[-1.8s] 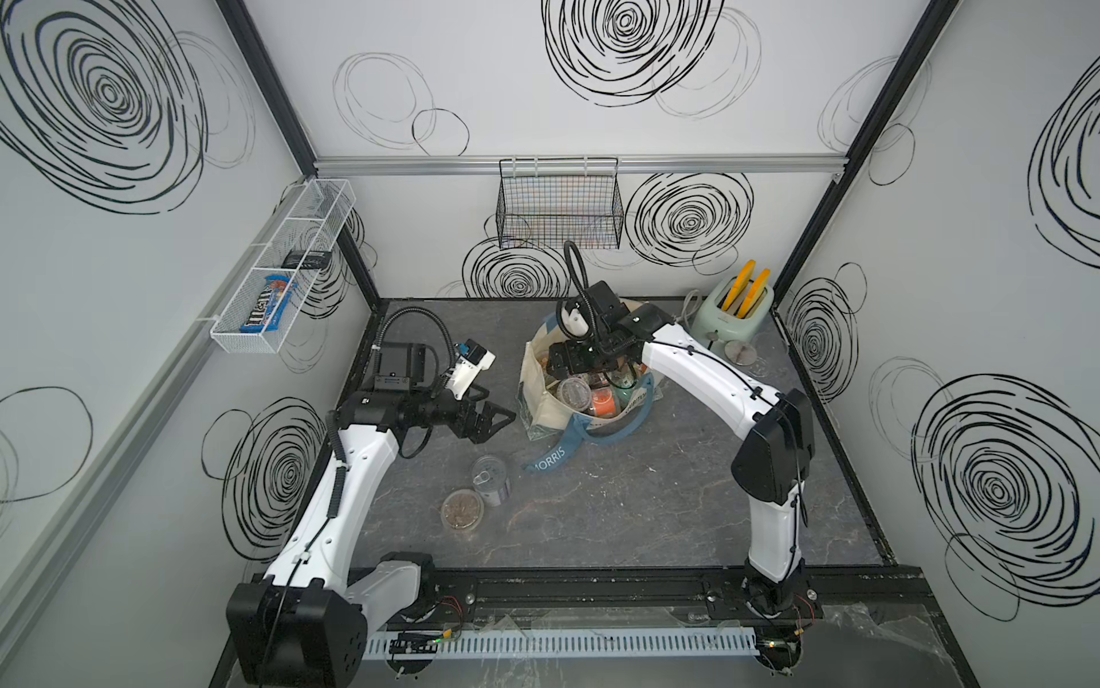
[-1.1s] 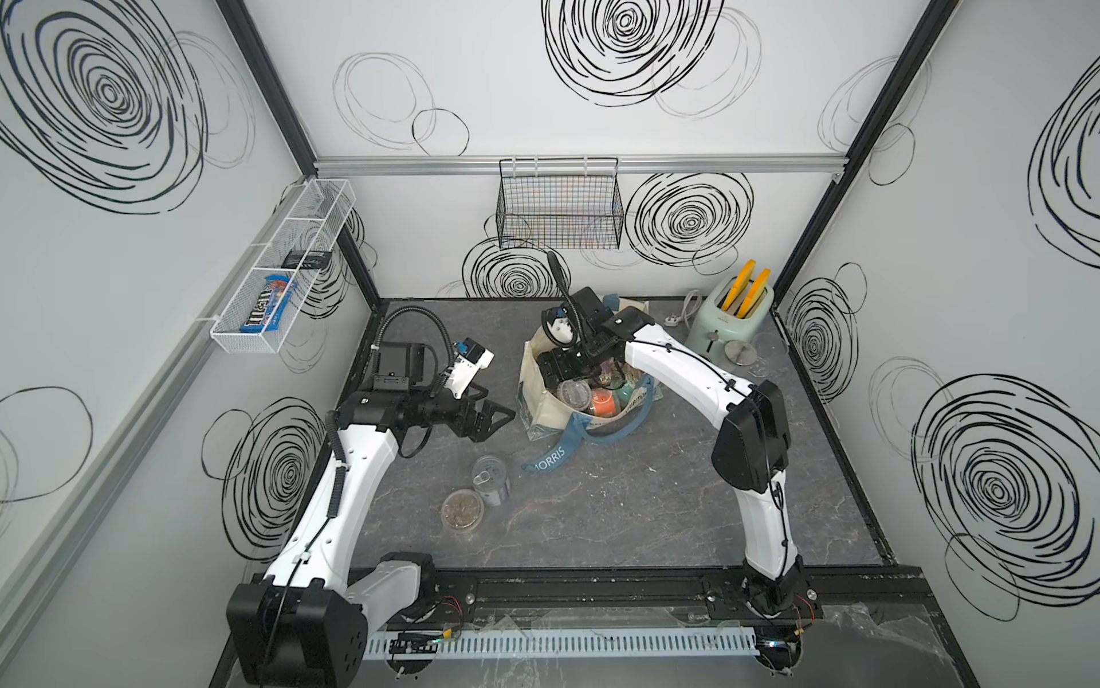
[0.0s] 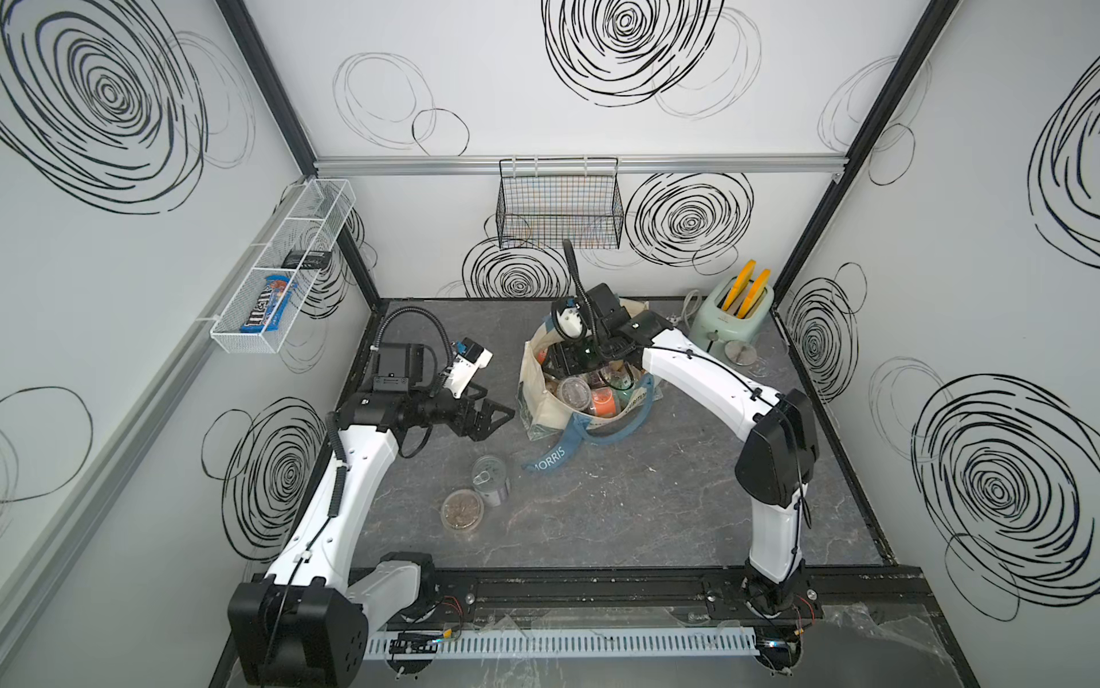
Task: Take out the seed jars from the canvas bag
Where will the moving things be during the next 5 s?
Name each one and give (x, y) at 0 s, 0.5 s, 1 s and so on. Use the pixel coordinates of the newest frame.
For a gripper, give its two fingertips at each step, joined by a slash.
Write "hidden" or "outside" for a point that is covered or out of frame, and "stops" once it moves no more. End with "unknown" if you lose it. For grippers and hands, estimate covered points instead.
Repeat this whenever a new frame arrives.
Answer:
seed jar with red label: (550, 358) (562, 351) (591, 339) (563, 356) (551, 451) (550, 487) hidden hidden (550, 477) stops
robot's left gripper: (488, 392)/(514, 414) (493, 383)/(518, 406) (504, 361)/(527, 376) (523, 362)/(530, 358) (520, 369)/(526, 363) (496, 371)/(514, 367) (471, 382)/(498, 381) (467, 391)/(496, 392) (488, 376)/(518, 387) (507, 373)/(537, 392) (502, 378)/(533, 400)
robot's right gripper: (542, 369)/(565, 363) (563, 361)/(586, 355) (584, 349)/(608, 342) (560, 374)/(581, 355) (526, 394)/(546, 367) (531, 410)/(553, 380) (548, 515)/(556, 462) (557, 505)/(567, 458) (549, 448)/(572, 401) (560, 383)/(598, 381) (554, 386)/(592, 402)

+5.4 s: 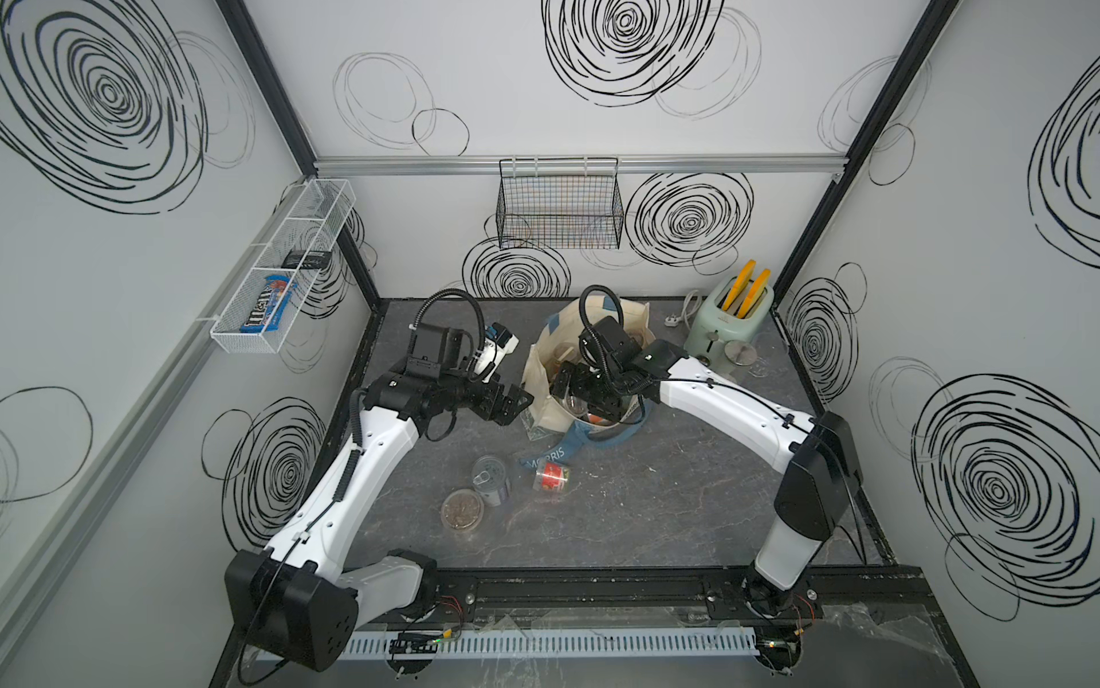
clear seed jar with grey lid: (576, 397) (576, 397) (581, 389) (604, 370) (628, 393) (653, 426) (677, 459) (687, 468) (692, 470) stops
robot's left gripper: (502, 378)/(533, 400) (502, 380)/(533, 402) (500, 379)/(531, 400) (498, 380)/(529, 401) (496, 380)/(527, 401) (496, 380)/(527, 401) (493, 379)/(524, 399) (486, 378)/(518, 398) (480, 379)/(513, 398) (475, 380)/(508, 397) (469, 383)/(503, 398)
robot's right gripper: (550, 392)/(589, 410) (553, 394)/(583, 408) (563, 388)/(592, 401) (585, 366)/(614, 378) (623, 387)/(653, 395) (645, 454)/(677, 461) (661, 461)/(694, 473) (676, 467)/(712, 479) (678, 470)/(719, 481) (674, 412)/(718, 423) (619, 350)/(659, 347)

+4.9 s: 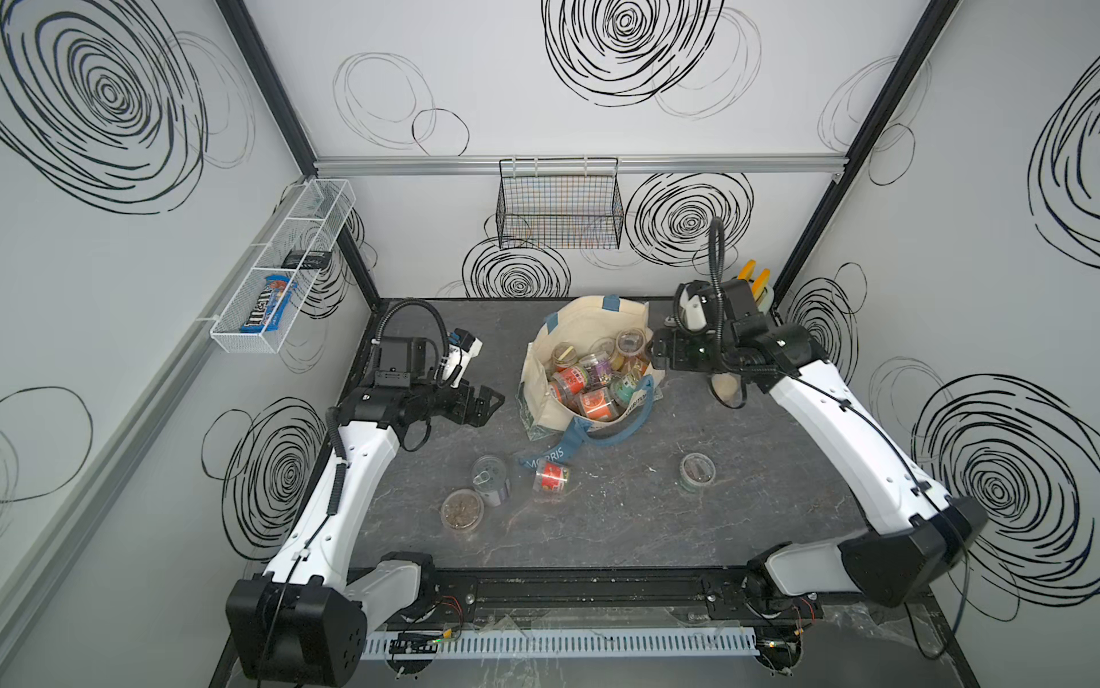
seed jar with purple label: (595, 370) (595, 370) (595, 370) (595, 370) (595, 370) (595, 368) (597, 366) (598, 357) (595, 349) (585, 351) (546, 385)
robot's left gripper: (470, 383)/(504, 399) (468, 382)/(502, 397) (469, 383)/(502, 397) (469, 383)/(502, 397) (470, 383)/(503, 396) (470, 381)/(503, 394) (470, 381)/(503, 395) (470, 382)/(503, 395) (486, 359)/(519, 378) (531, 342)/(558, 360) (527, 355)/(552, 369)
robot's right gripper: (644, 351)/(686, 353) (588, 355)/(624, 346) (594, 382)/(626, 372) (591, 377)/(620, 365) (584, 375)/(608, 361) (582, 373)/(604, 358) (583, 372)/(603, 359) (589, 362)/(608, 351) (592, 334)/(613, 321) (578, 367)/(598, 347) (535, 404)/(554, 378)

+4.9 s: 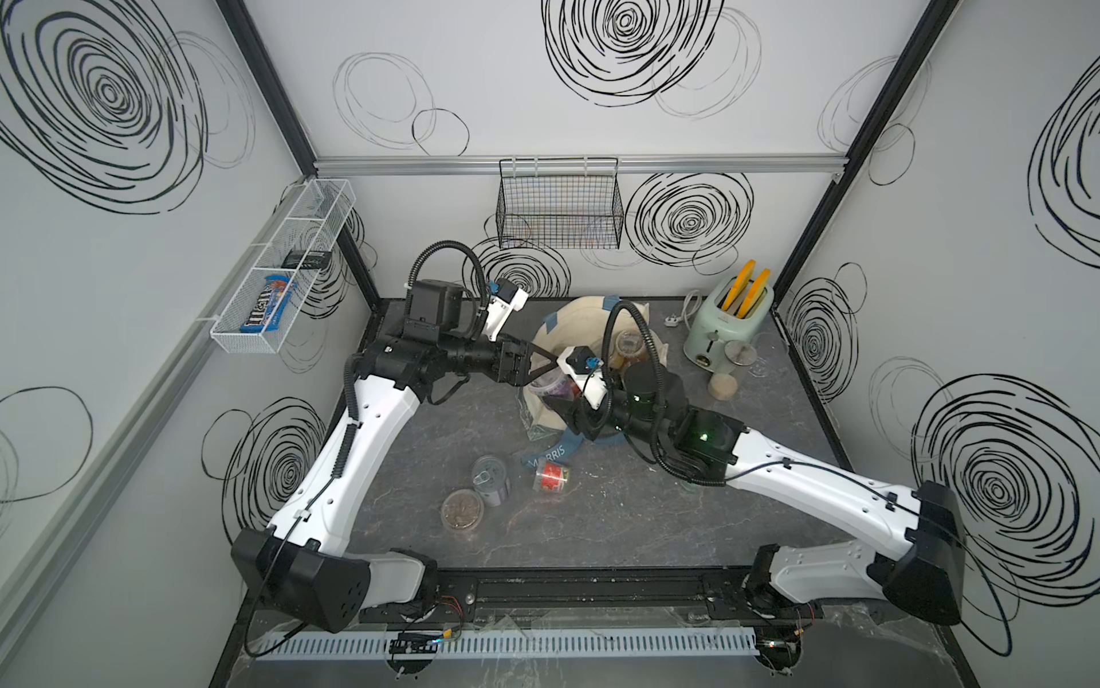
seed jar with purple label: (553, 384) (497, 396) (460, 411) stops
robot's left gripper: (533, 351)/(558, 366) (462, 363)/(493, 370) (427, 385)/(459, 385) (422, 399)/(454, 399) (427, 397)/(459, 397) (429, 399)/(461, 398) (434, 401)/(466, 401) (431, 386)/(463, 384) (476, 347)/(511, 364) (522, 351)/(555, 375) (519, 323)/(554, 346)
robot's right gripper: (543, 400)/(562, 374) (492, 413)/(510, 386) (453, 429)/(469, 403) (459, 434)/(474, 410) (470, 425)/(484, 403) (469, 431)/(483, 409) (476, 441)/(491, 418) (463, 413)/(480, 387) (514, 355)/(539, 330) (583, 346)/(612, 336) (626, 339)/(664, 337)

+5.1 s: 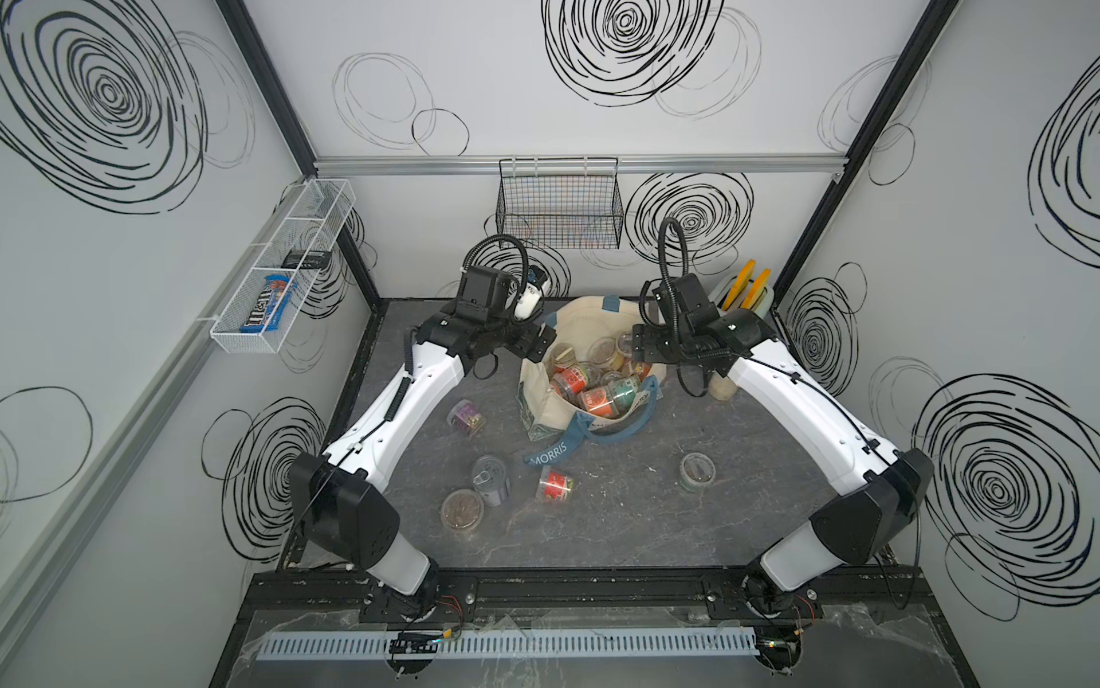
clear-lidded jar of reddish-brown seeds: (629, 344) (629, 344) (623, 337) (605, 330) (603, 331) (601, 332) (600, 334) (596, 333) (586, 329) (584, 329) hidden
robot's left gripper: (520, 314)/(555, 336) (533, 324)/(558, 340) (553, 342)/(554, 343) (565, 371)/(569, 373) (558, 370)/(567, 376) (554, 373)/(565, 378) stops
robot's right gripper: (634, 345)/(672, 347) (650, 364)/(675, 373) (661, 342)/(663, 342) (640, 317)/(652, 318) (611, 305)/(637, 302) (608, 349)/(641, 356) (615, 367)/(646, 383) (618, 358)/(647, 377) (587, 344)/(617, 354) (580, 327)/(610, 329) (569, 334)/(606, 328)

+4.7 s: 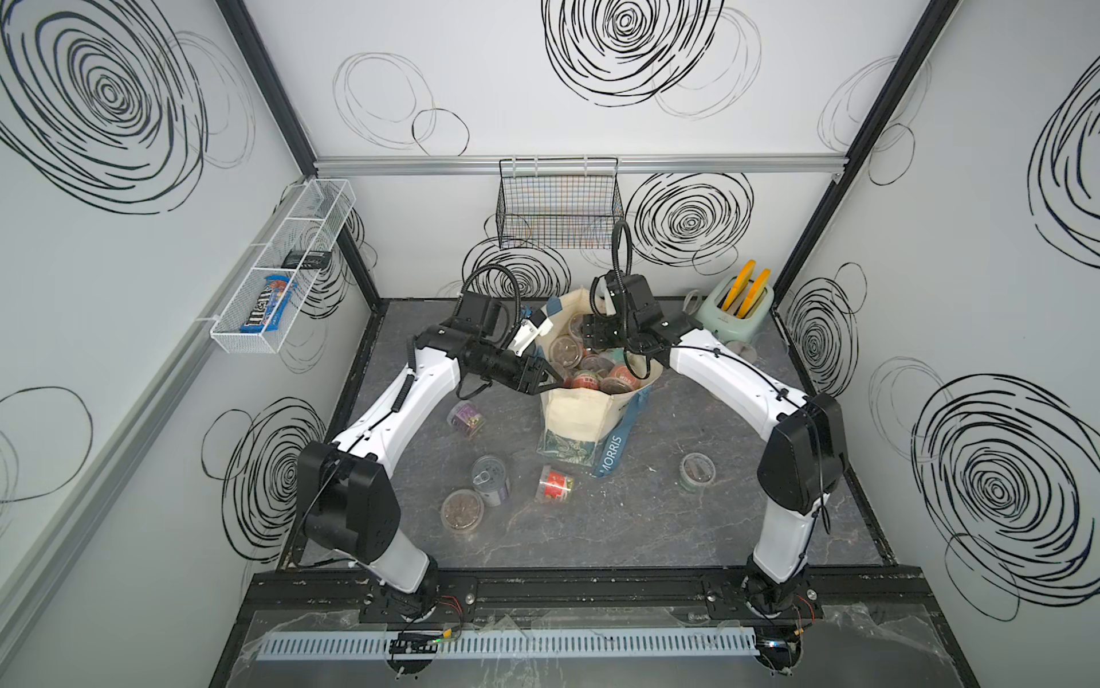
clear-lidded jar of reddish-brown seeds: (583, 329) hidden hidden hidden hidden hidden hidden hidden (709, 427) stops
robot's left gripper: (548, 377)/(562, 383) (546, 375)/(561, 383) (546, 376)/(561, 384) (544, 377)/(559, 385) (544, 378)/(559, 385) (544, 378)/(559, 385) (543, 376)/(558, 385) (542, 376)/(557, 385) (541, 377)/(556, 386) (539, 377)/(557, 388) (529, 337)/(551, 354)
robot's right gripper: (580, 329)/(612, 328) (567, 331)/(604, 323) (563, 329)/(596, 324) (566, 327)/(593, 324) (567, 321)/(594, 318) (580, 305)/(609, 303) (657, 328)/(688, 330) (698, 402)/(729, 410) (693, 426)/(724, 435) (695, 415)/(737, 429) (683, 354)/(719, 364)

